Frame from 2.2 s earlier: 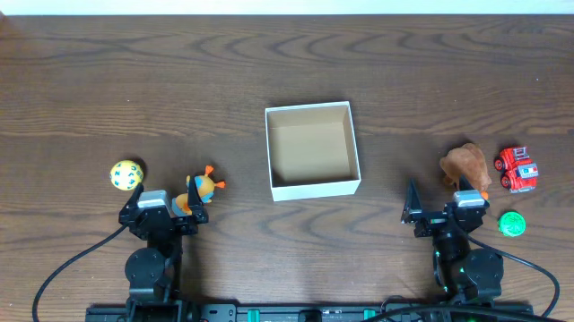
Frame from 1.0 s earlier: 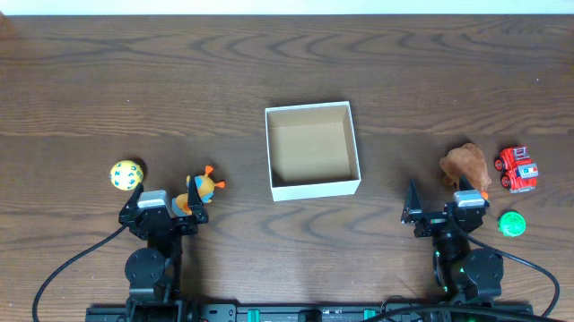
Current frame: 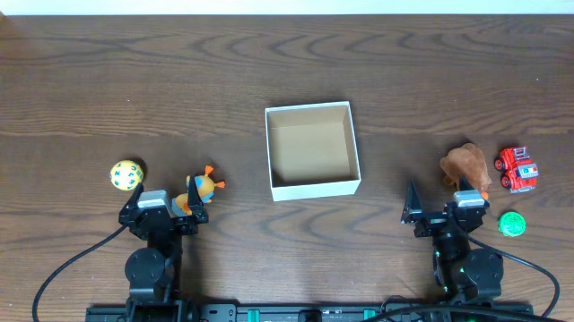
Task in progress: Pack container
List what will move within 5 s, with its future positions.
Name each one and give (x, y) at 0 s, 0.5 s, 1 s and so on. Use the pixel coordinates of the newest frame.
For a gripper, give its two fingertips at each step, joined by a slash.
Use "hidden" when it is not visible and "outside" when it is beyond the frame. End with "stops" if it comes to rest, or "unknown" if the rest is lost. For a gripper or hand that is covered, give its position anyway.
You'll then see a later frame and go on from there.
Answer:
robot's right gripper: (411, 181)/(459, 178) (411, 181)/(458, 178) (410, 182)/(455, 180) (419, 171)/(467, 172) (480, 138)/(536, 145) (524, 137)/outside (506, 152)/(550, 158) (507, 167)/(547, 175) (504, 170)/(543, 178) (510, 168)/(535, 173) (509, 166)/(529, 170)

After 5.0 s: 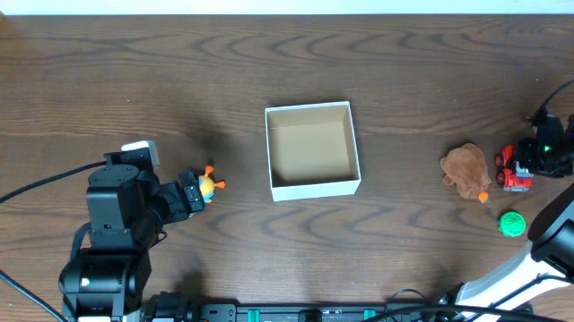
red toy fire truck: (514, 168) (505, 161) (508, 121) (427, 86) (353, 130) (330, 153) stops
brown plush animal: (466, 171) (466, 171) (466, 171) (466, 171) (466, 171) (466, 171) (466, 171) (466, 171) (466, 172) (436, 155) (386, 125)
robot's right gripper: (509, 166)/(529, 170) (501, 159)/(519, 162) (512, 127)/(531, 130) (418, 88)/(438, 86) (317, 133)/(335, 132) (324, 150)/(340, 150) (321, 149)/(347, 147) (398, 83)/(451, 91) (463, 156)/(510, 164) (462, 175)/(469, 177) (450, 110)/(452, 110)

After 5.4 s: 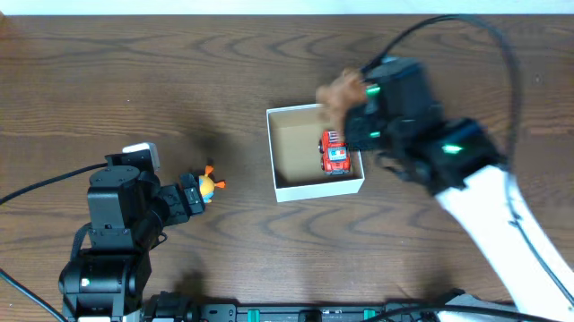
brown plush animal: (345, 101) (324, 129) (309, 148) stops
robot's right gripper: (350, 118)/(352, 118) (311, 149)/(313, 149) (304, 151)/(326, 152) (352, 91)/(402, 100) (528, 146)/(560, 190) (507, 200)/(527, 241) (503, 202)/(523, 242) (502, 204)/(520, 241) (500, 206)/(518, 242) (504, 212)/(515, 235) (503, 213)/(513, 232)

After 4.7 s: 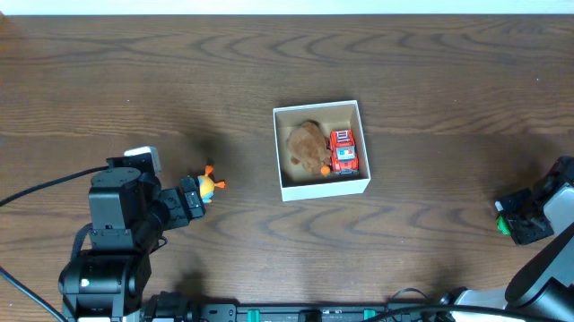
green round toy: (509, 223) hidden hidden hidden hidden (332, 130) stops
orange and blue toy duck: (197, 192) (197, 192) (197, 192) (197, 192) (197, 192) (197, 192) (197, 192) (197, 192) (197, 192) (198, 193) (217, 190)
robot's left gripper: (147, 189)/(196, 180) (147, 189)/(196, 180) (147, 189)/(196, 180) (147, 189)/(196, 180) (147, 189)/(196, 180) (147, 189)/(196, 180) (147, 190)/(196, 181) (153, 182)/(201, 179) (174, 193)/(215, 193) (189, 199)/(203, 199) (195, 190)/(196, 190)
robot's right gripper: (504, 214)/(514, 233) (492, 209)/(503, 227) (404, 112)/(427, 117) (323, 135)/(343, 131) (328, 124)/(350, 121) (324, 123)/(353, 119) (389, 112)/(433, 121) (457, 159)/(495, 185) stops

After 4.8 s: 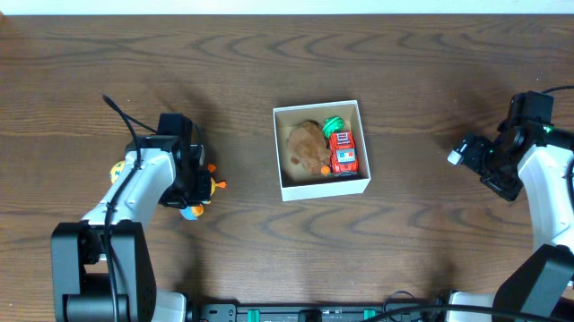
orange and blue toy duck: (200, 193) (242, 186) (284, 178) (318, 172) stops
robot's left gripper: (195, 200)/(196, 200) (228, 140)/(229, 140) (294, 155)/(295, 156) (285, 153)/(323, 174) (254, 146)/(297, 164) (80, 164)/(124, 131) (94, 184)/(126, 153) (106, 186)/(139, 159) (109, 180)/(143, 154) (114, 184)/(147, 159) (123, 179)/(139, 167)

